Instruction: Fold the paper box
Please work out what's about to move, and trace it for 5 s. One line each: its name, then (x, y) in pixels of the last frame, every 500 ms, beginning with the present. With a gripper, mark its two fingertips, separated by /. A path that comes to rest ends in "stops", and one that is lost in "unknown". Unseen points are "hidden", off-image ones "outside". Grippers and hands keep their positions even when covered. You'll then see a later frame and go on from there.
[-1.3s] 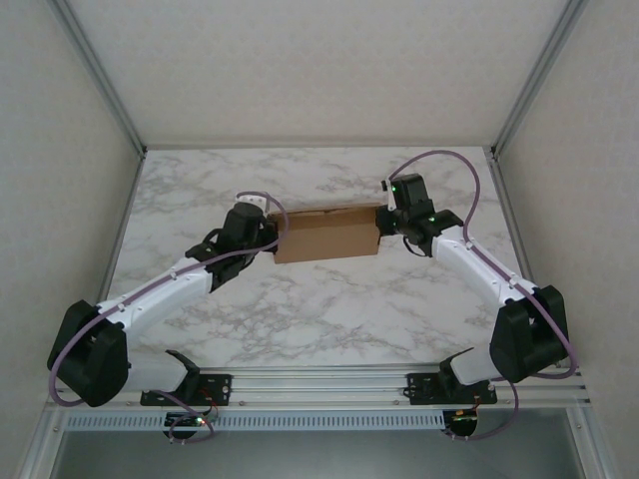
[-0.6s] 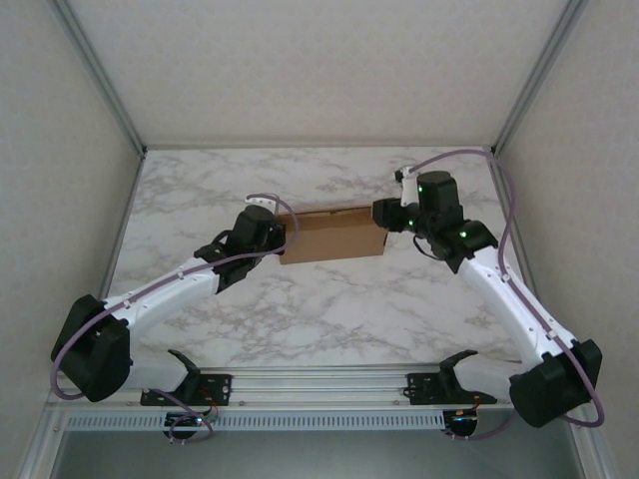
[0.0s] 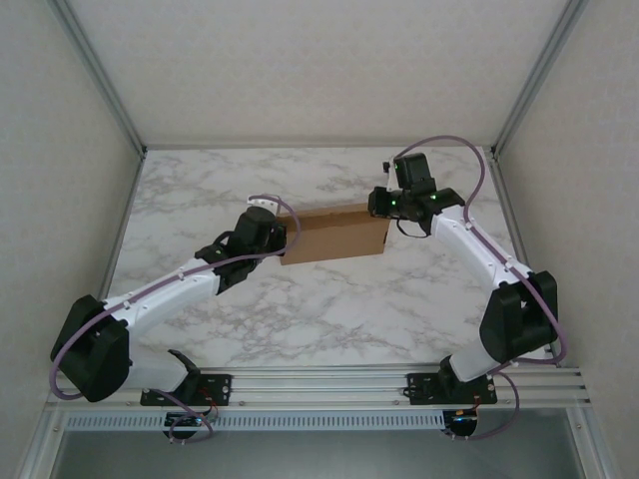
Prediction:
brown cardboard box: (332, 234) (332, 238) (332, 238) (332, 238) (333, 239) (333, 240) (333, 241) (330, 249) (327, 258) (323, 266) (323, 268)
robot's left gripper: (276, 225)/(277, 225) (272, 238)/(284, 240) (265, 224)/(276, 223) (273, 239)/(279, 238) (272, 239)/(278, 237) (272, 236)/(278, 234) (273, 233)/(279, 232) (274, 233)/(279, 232) (272, 250)/(275, 250) (267, 293)/(270, 292) (241, 252)/(274, 247)
robot's right gripper: (372, 204)/(374, 204) (373, 209)/(376, 209) (372, 209)/(375, 210) (372, 211)/(375, 212) (385, 198)/(396, 201) (384, 212)/(392, 215) (386, 217)/(397, 221) (386, 226)/(392, 229) (388, 245)/(391, 246) (383, 294)/(387, 295) (369, 261)/(402, 263)

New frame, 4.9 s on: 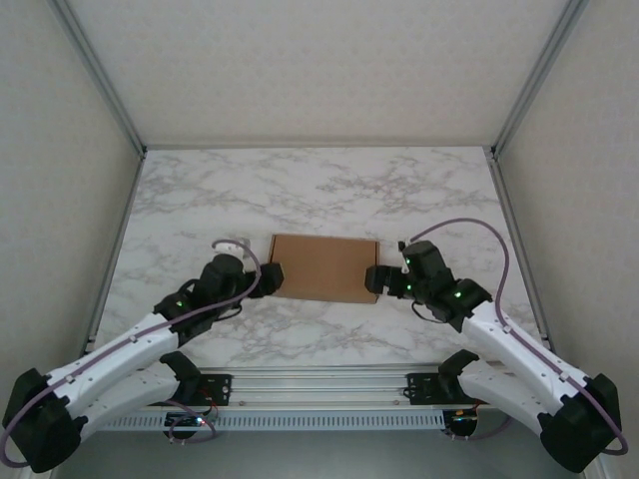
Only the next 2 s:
robot's left gripper: (250, 271)/(277, 267) (192, 220)/(231, 218) (169, 235)/(204, 227) stops
robot's right gripper: (370, 276)/(401, 279) (378, 216)/(416, 211) (416, 246)/(450, 246) (415, 231)/(447, 232) (415, 231)/(447, 232)

